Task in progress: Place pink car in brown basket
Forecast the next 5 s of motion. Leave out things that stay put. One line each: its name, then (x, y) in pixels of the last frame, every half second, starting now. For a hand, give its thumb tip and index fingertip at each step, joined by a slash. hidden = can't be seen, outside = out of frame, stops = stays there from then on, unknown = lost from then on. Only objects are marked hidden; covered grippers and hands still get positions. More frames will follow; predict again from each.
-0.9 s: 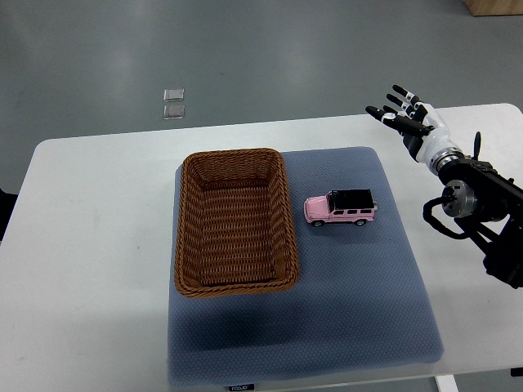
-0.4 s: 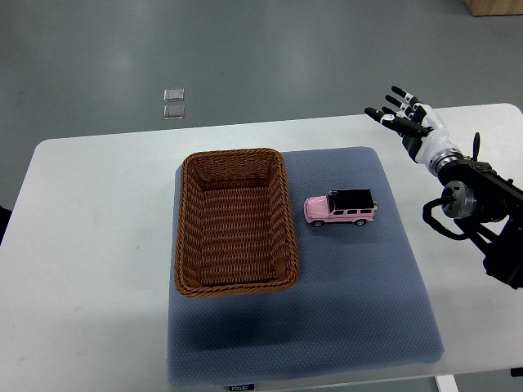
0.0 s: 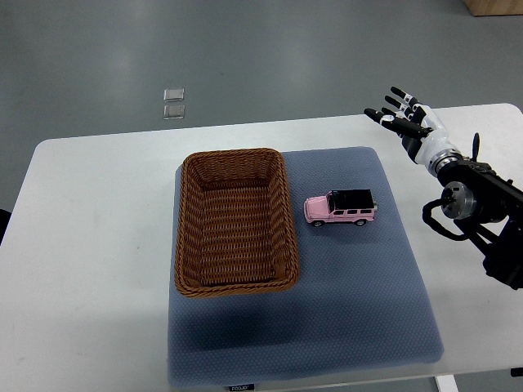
pink toy car: (341, 207) (341, 207) (341, 207) (341, 207) (341, 207) (341, 207) (342, 201) (345, 184) (347, 167) (287, 173) (229, 180)
white and black robot hand: (365, 111)/(392, 89) (367, 111)/(394, 88) (364, 114)/(391, 88) (359, 124)/(376, 83) (354, 174)/(347, 123) (353, 217)/(327, 163) (357, 220)/(331, 172) (360, 199)/(341, 159) (362, 179)/(349, 146) (305, 183)/(288, 150) (249, 188)/(229, 154)

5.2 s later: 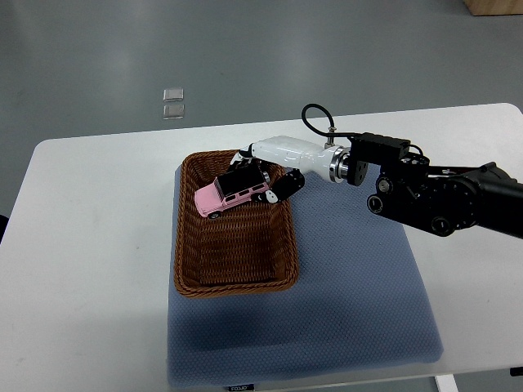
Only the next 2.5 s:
white and black robot hand: (253, 198)/(231, 164) (266, 204)/(228, 154) (298, 128)/(299, 69) (323, 117)/(338, 69) (346, 122)/(370, 89) (360, 124)/(388, 101)

